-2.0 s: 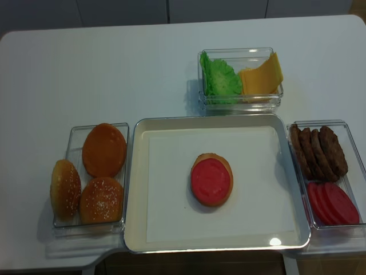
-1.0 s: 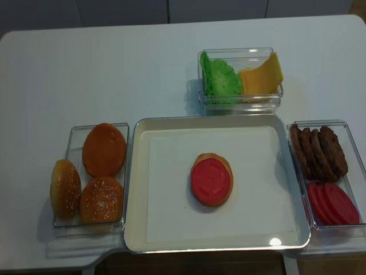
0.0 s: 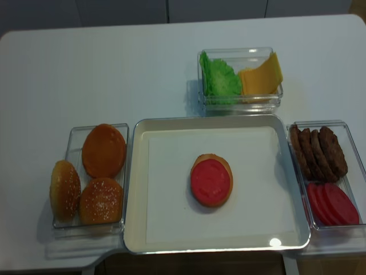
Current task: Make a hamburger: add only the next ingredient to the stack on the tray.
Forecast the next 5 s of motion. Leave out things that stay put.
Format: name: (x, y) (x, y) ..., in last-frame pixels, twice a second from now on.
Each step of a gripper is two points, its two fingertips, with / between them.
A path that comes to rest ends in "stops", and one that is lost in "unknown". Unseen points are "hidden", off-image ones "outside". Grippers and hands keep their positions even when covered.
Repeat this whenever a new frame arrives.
black robot gripper: outside outside outside (295, 122)/(340, 111) (289, 140)/(326, 128) (287, 144)/(323, 131) (294, 143)/(310, 137) (296, 142)/(307, 138) (300, 138)/(310, 135) (303, 133)/(317, 128) (291, 144)/(323, 132)

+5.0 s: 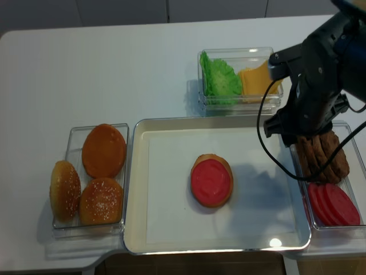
brown meat patty: (303, 153) (303, 153) (304, 153) (305, 152) (311, 142) (316, 130) (279, 137) (250, 147) (232, 156) (230, 160) (228, 163)
black robot gripper: (290, 144)/(324, 132) (295, 143)/(310, 138) (297, 143)/(307, 140) (299, 142)/(309, 138) (305, 132)/(318, 129) (313, 118)/(329, 116) (275, 129)/(292, 128) (244, 144)/(259, 141) (225, 157)/(237, 152) (223, 161)/(234, 156) (221, 163)/(233, 158)

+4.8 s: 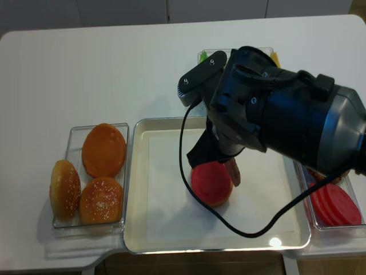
brown meat patty: (229, 162) (228, 165) (230, 160) (229, 162) (228, 163) (228, 164) (227, 165) (224, 168) (215, 178) (212, 180) (212, 180)
black robot gripper: (222, 162)/(233, 157) (220, 165)/(232, 160) (222, 161)/(234, 156) (221, 163)/(233, 159) (220, 164)/(232, 160) (219, 164)/(231, 160) (217, 166)/(232, 160) (212, 170)/(234, 158) (205, 176)/(239, 155) (205, 177)/(243, 151) (250, 156)/(279, 134)

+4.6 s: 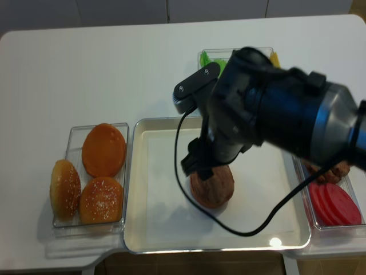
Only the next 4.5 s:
black robot gripper: (205, 177)/(244, 150) (262, 151)/(288, 130) (318, 124)/(331, 110) (363, 103)/(365, 95) outside outside outside outside outside outside

